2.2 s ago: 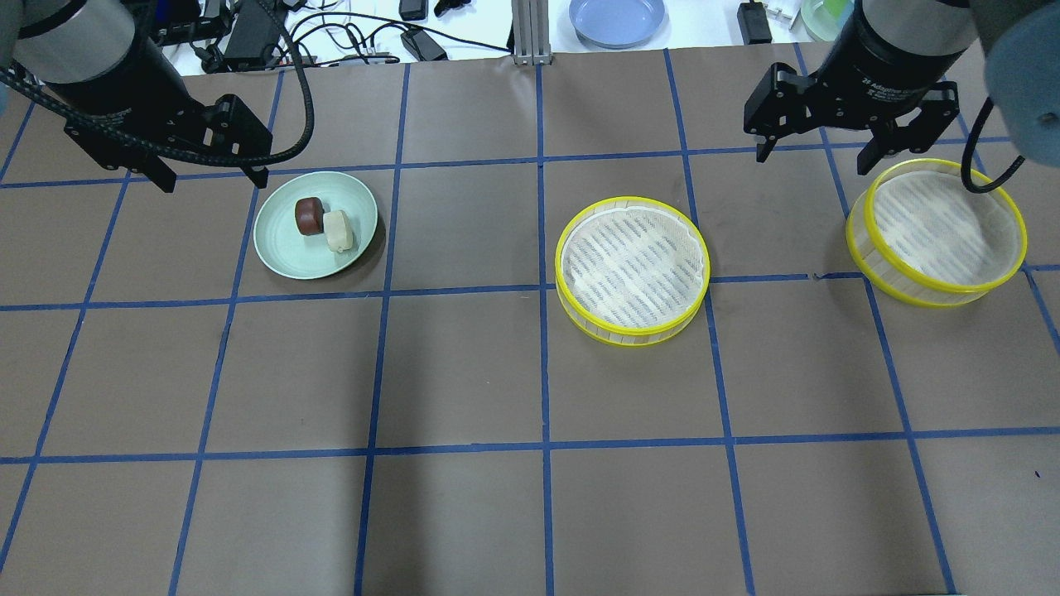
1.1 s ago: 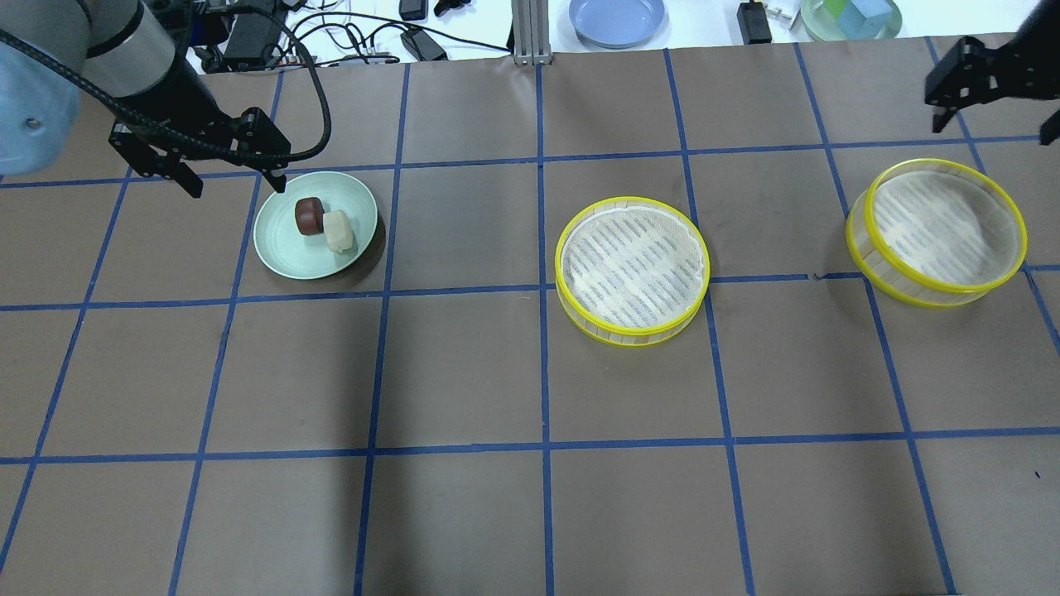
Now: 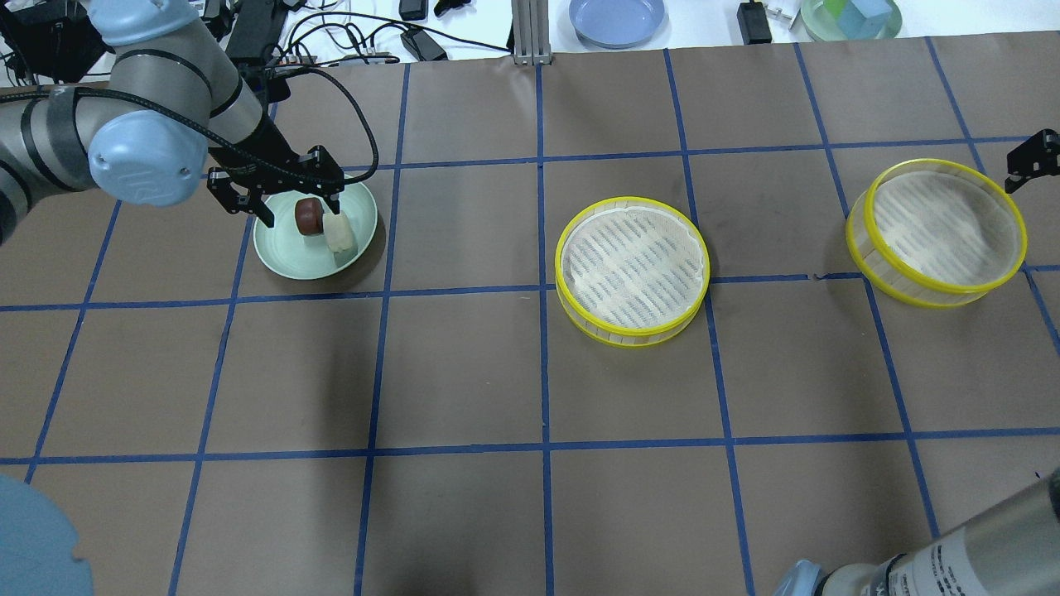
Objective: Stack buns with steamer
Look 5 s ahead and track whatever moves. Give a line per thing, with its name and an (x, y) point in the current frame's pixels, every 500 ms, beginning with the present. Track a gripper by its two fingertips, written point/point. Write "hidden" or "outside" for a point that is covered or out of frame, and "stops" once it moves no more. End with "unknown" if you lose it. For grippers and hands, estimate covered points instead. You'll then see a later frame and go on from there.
white bun: (338, 230) (338, 230) (338, 230) (337, 227) hidden hidden hidden hidden hidden hidden (591, 285)
yellow-rimmed steamer tray: (936, 232) (936, 232) (936, 232) (942, 226) (957, 207) (966, 192) (964, 189) (957, 187) (951, 185) (917, 180) (808, 173)
robot's left gripper: (288, 232)/(343, 219) (307, 246)/(354, 233) (316, 249)/(359, 237) (333, 249)/(350, 244) (335, 228)/(344, 225) (414, 222)/(421, 220) (521, 252)/(528, 250) (591, 280)/(598, 277) (585, 290)/(619, 275) (539, 254)/(596, 227) (429, 208)/(489, 191)
robot's right gripper: (1000, 201)/outside (993, 225)/(1043, 227) (1000, 234)/(1027, 234) (1012, 230)/(1018, 230) (1035, 207)/(1041, 207) (1051, 194)/(1058, 195) (1051, 197)/(1058, 197) (1040, 190)/(1047, 191) (1035, 186)/(1042, 186) (1001, 170)/(1008, 171) (879, 185)/(886, 186)

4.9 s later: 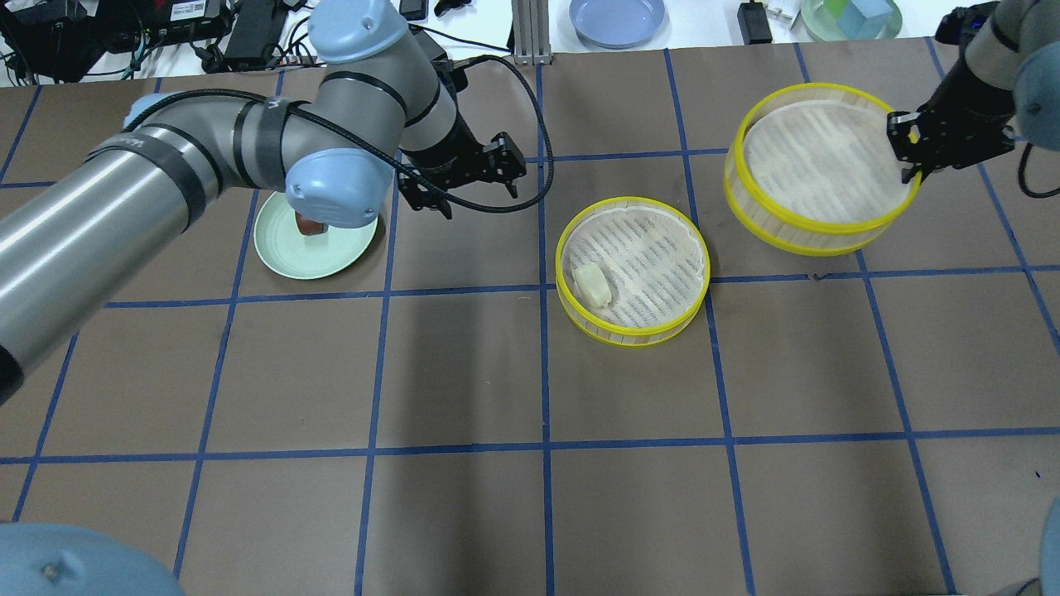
yellow-rimmed steamer tray: (821, 169) (732, 197) (646, 225) (639, 229) (637, 239) (638, 249) (640, 255) stops
robot's left gripper: (451, 212)/(511, 193) (327, 195)/(389, 193) (275, 206)/(336, 208) (266, 215)/(322, 213) (285, 229)/(327, 223) (308, 233)/(332, 228) (312, 222)/(318, 221) (328, 197)/(335, 196) (418, 186)/(423, 184) (523, 209)/(528, 207) (584, 247)/(590, 246)
robot's right gripper: (902, 180)/(908, 181) (778, 230)/(784, 232) (723, 246)/(729, 248) (708, 250)/(714, 252) (710, 259)/(716, 261) (714, 279)/(720, 280) (699, 266)/(736, 276) (699, 180)/(770, 200) (804, 103)/(888, 120) (981, 96)/outside outside

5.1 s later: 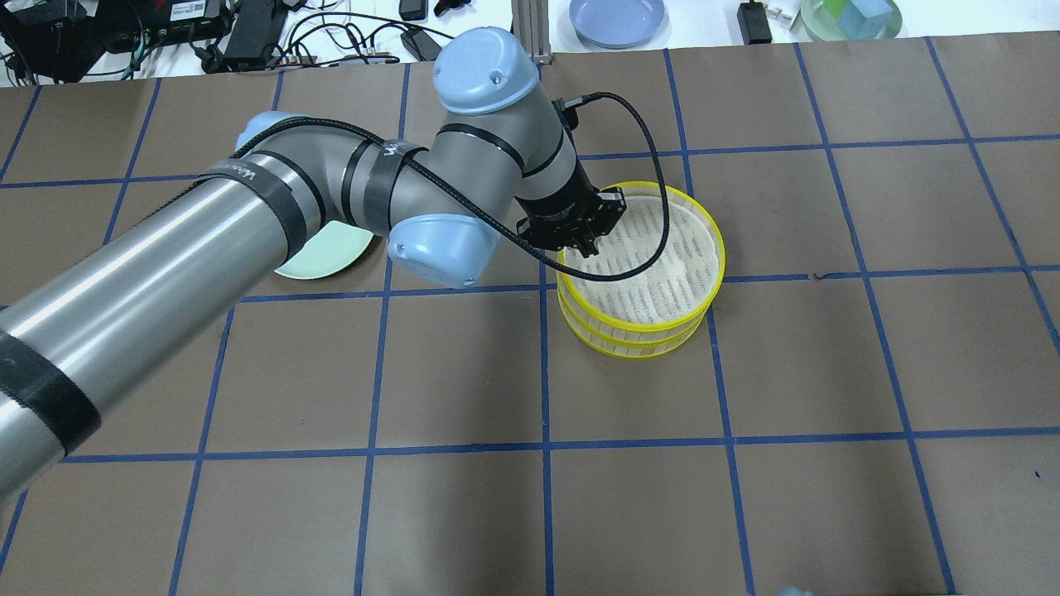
robot's left gripper: (589, 252)/(595, 250) (597, 272)/(621, 264) (547, 260)/(613, 240) (417, 208)/(489, 202) (289, 177)/(367, 175) (213, 170)/(297, 167) (203, 173)/(289, 170) (206, 177)/(291, 175) stops
robot's right gripper: outside (1041, 103)/outside (1001, 103)/outside (856, 101)/(950, 112) (738, 137)/(828, 146) (730, 149)/(819, 157) (732, 147)/(821, 155) (733, 137)/(821, 145) (738, 131)/(826, 139) (745, 129)/(834, 138) (751, 132)/(840, 140)

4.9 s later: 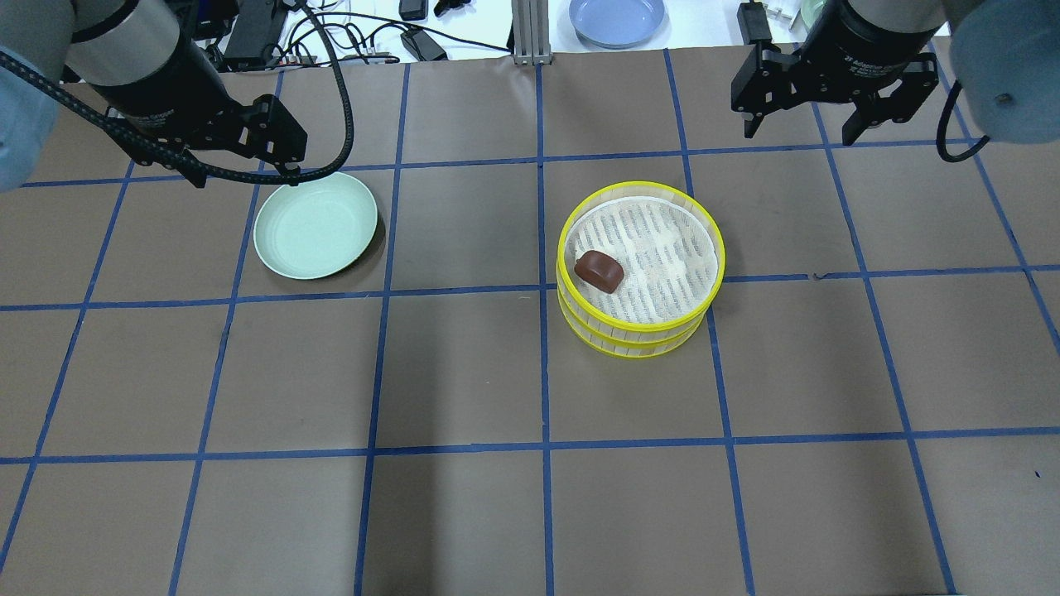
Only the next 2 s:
robot's left gripper: (209, 181)/(294, 179) (211, 185)/(296, 183) (214, 189)/(298, 187) (215, 190)/(299, 188) (222, 199)/(305, 196)

